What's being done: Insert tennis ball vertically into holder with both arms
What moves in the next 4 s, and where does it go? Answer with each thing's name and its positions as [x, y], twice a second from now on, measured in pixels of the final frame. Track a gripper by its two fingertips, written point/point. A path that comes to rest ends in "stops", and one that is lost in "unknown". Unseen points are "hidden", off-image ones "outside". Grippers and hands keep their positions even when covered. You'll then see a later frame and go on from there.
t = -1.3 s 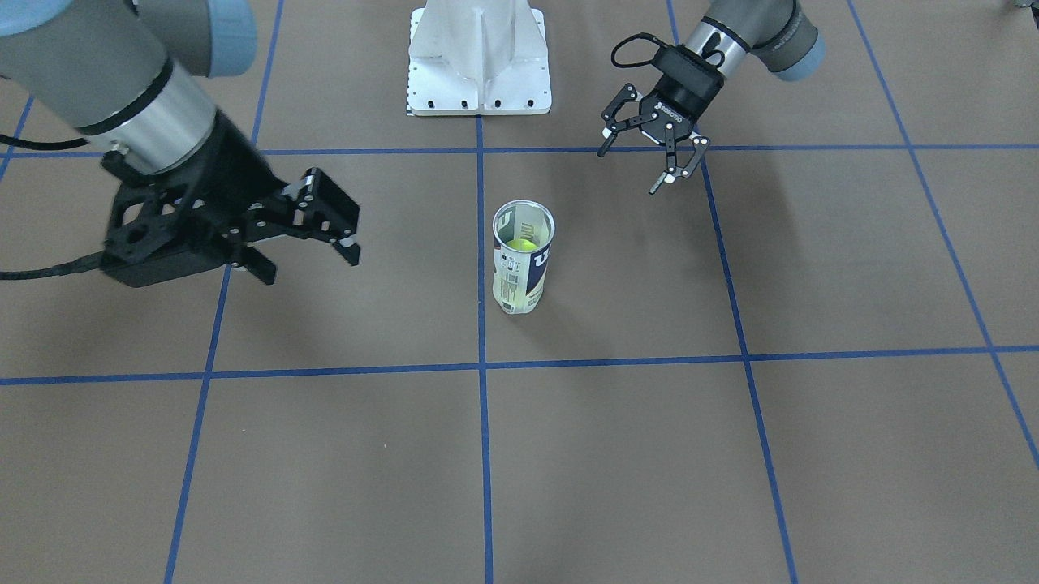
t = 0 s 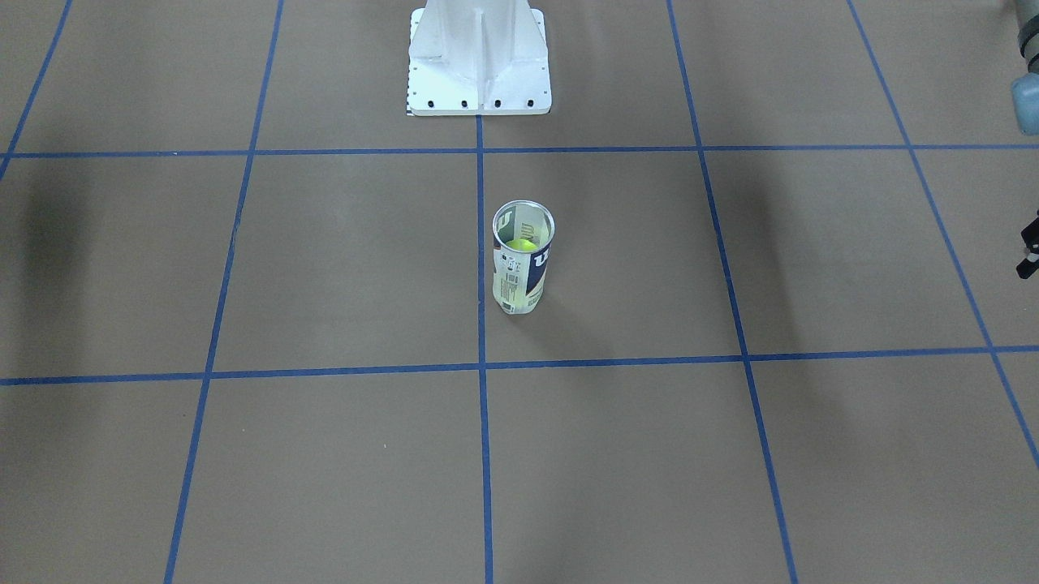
robot's left gripper: outside/[1022, 278] outside outside outside outside stops

